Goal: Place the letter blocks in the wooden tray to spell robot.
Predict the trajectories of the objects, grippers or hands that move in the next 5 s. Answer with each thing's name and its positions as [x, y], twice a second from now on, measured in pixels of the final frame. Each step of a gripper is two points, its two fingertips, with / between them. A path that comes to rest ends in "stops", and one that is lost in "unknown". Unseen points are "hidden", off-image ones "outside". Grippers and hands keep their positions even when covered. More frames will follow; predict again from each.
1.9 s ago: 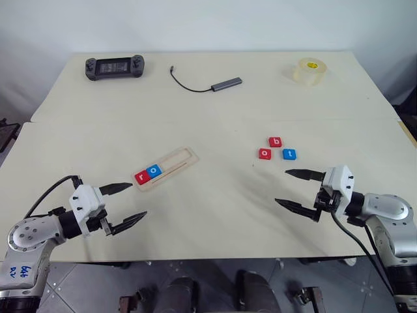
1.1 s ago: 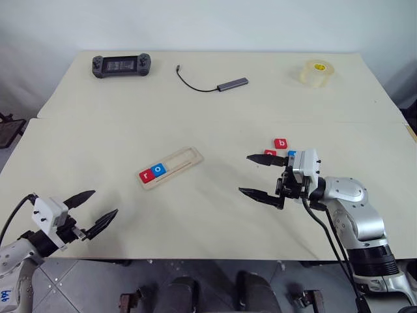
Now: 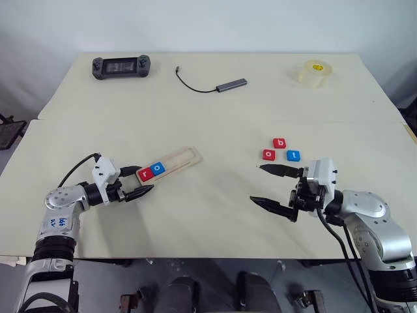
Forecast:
wooden tray: [169, 168] [220, 192] [231, 198] [229, 198] [227, 198] [225, 198] [224, 198] [223, 198] [225, 198] stops
red letter r block: [145, 174] [192, 190] [204, 194] [203, 194] [200, 194] [199, 194] [197, 195] [197, 195] [198, 194] stops
blue letter o block: [158, 169] [206, 190] [218, 195] [216, 195] [213, 195] [212, 195] [210, 196] [210, 196] [212, 195] stops
red letter b block: [280, 143] [281, 143] [281, 143] [279, 143] [276, 142] [274, 142] [271, 141] [272, 140] [287, 173] [293, 193] [293, 195]
left gripper: [142, 167]/[154, 185] [194, 180]/[195, 206] [200, 181]/[201, 209] [174, 179]/[178, 208] [177, 180]/[183, 209] [177, 180]/[184, 209] [177, 181]/[185, 209] [178, 179]/[187, 208] [185, 175]/[192, 206] [187, 180]/[192, 211] [187, 184]/[191, 216]
right gripper: [259, 167]/[250, 197] [304, 198]/[289, 224] [321, 207]/[301, 230] [350, 196]/[323, 212] [326, 140]/[299, 150] [307, 138]/[284, 146] [288, 136]/[269, 143] [279, 136]/[266, 141] [294, 171]/[282, 175] [301, 185]/[280, 195] [300, 191]/[286, 204]

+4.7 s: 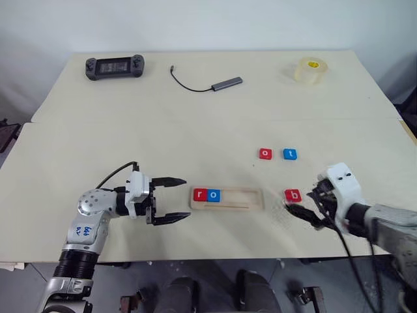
red letter b block: [293, 196] [293, 195] [287, 193] [253, 188] [227, 193] [228, 195] stops
right gripper: [307, 194]/[285, 206] [295, 190]/[286, 203] [279, 186]/[281, 200] [246, 181]/[248, 195] [220, 186]/[220, 200] [223, 180]/[220, 205] [239, 179]/[236, 193] [235, 192]/[234, 195] [238, 191]/[238, 194] [237, 196]/[237, 198] [296, 189]/[281, 201]

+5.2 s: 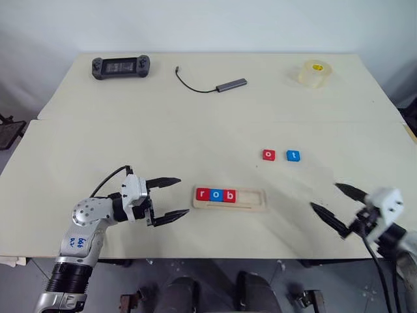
red letter o block: [269, 155] [267, 154] [267, 154] [265, 154] [263, 153] [272, 163] [287, 185] [288, 193] [286, 192] [277, 192] [256, 192]
left gripper: [181, 180]/[190, 210] [181, 177]/[189, 207] [182, 177]/[191, 206] [183, 177]/[192, 206] [181, 177]/[192, 205] [183, 176]/[194, 205] [188, 174]/[197, 203] [188, 175]/[196, 204] [186, 176]/[194, 206] [186, 178]/[193, 208] [186, 179]/[193, 210]
right gripper: [334, 184]/[309, 203] [323, 162]/[300, 179] [307, 152]/[285, 166] [285, 151]/[264, 160] [272, 151]/[256, 157] [278, 161]/[267, 166] [293, 183]/[277, 190] [295, 188]/[278, 203] [295, 177]/[292, 204] [280, 183]/[280, 202] [257, 185]/[259, 201]

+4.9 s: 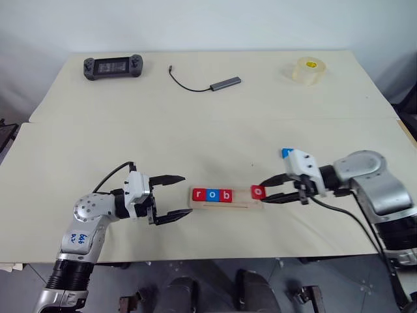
red letter o block: [258, 192] [248, 194] [240, 196] [242, 196] [243, 196] [242, 196] [238, 196] stops
blue letter t block: [289, 154] [289, 154] [290, 154] [290, 154] [290, 154] [289, 154] [291, 154] [290, 154] [290, 155] [289, 156] [290, 172]
right gripper: [259, 185]/[261, 200] [250, 183]/[251, 205] [240, 181]/[240, 207] [239, 192]/[238, 203] [245, 197]/[244, 200] [255, 193]/[255, 196] [244, 196]/[244, 199] [295, 190]/[282, 204] [316, 174]/[295, 189] [298, 155]/[279, 161] [295, 168]/[283, 174]

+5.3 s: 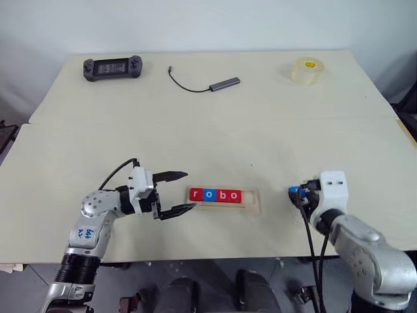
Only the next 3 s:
blue letter t block: [296, 192] [296, 195] [297, 195] [289, 187] [257, 191] [254, 198] [255, 198]
right gripper: [302, 189]/[289, 194] [307, 180]/[289, 194] [292, 182]/[291, 202] [281, 181]/[281, 194] [250, 183]/[249, 201] [249, 179]/[247, 205] [253, 166]/[249, 194]

